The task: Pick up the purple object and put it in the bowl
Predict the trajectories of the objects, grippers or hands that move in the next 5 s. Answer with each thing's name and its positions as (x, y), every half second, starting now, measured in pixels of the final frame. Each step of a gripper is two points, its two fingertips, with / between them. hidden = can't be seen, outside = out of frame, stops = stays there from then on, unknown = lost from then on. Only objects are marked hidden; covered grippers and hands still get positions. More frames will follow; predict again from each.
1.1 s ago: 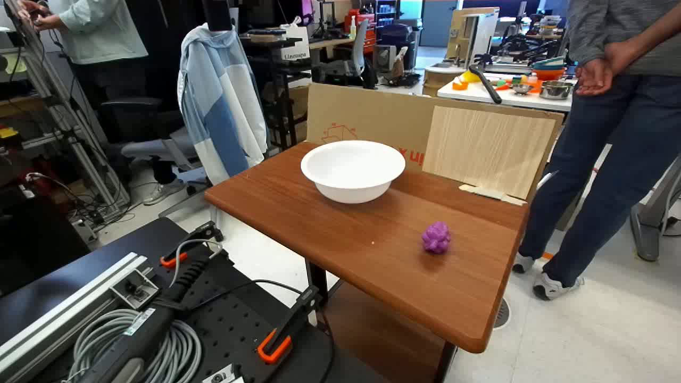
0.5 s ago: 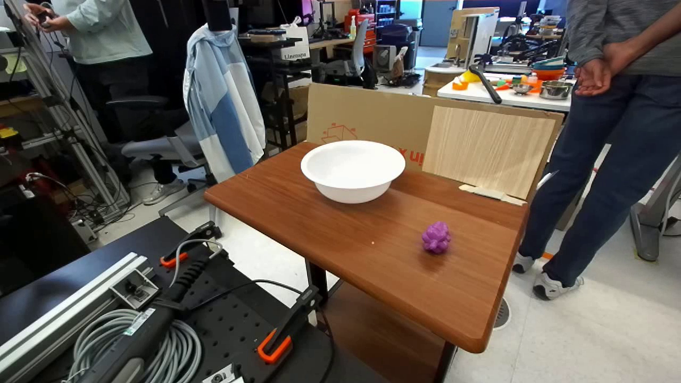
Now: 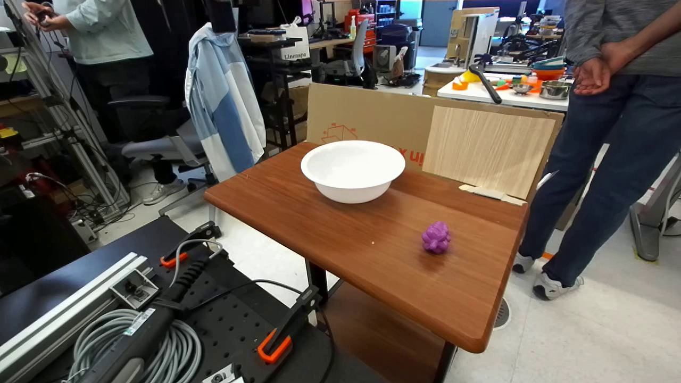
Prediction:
purple toy grapes: (435, 237) (435, 237) (435, 237) (435, 237) (435, 237) (435, 237) (435, 237) (435, 237) (435, 237) (437, 234) (441, 206)
gripper: (225, 31)/(184, 33) (332, 56)/(280, 53) (450, 118)/(384, 98) (447, 119)/(381, 100) (475, 134)/(406, 117) (511, 165)/(444, 149) (496, 220)/(437, 196) (477, 227)/(425, 202) (463, 240)/(421, 215) (454, 252)/(428, 232) (459, 221)/(444, 208)

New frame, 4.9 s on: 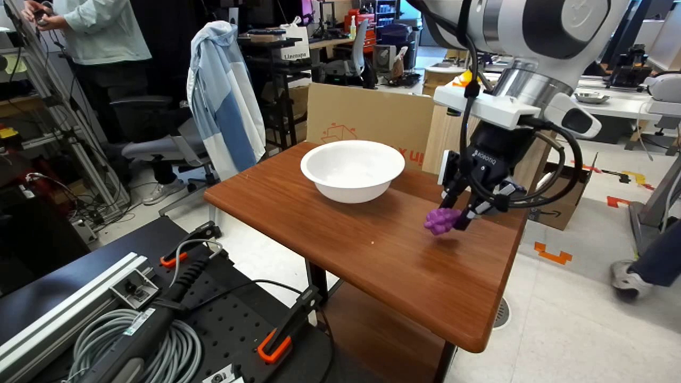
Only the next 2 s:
purple toy grapes: (443, 220) (429, 112) (362, 110) (354, 138) (355, 169)
gripper: (458, 230)/(443, 217) (449, 118)/(434, 109) (372, 110)/(362, 103) (359, 145)/(352, 137) (362, 152)/(351, 140)

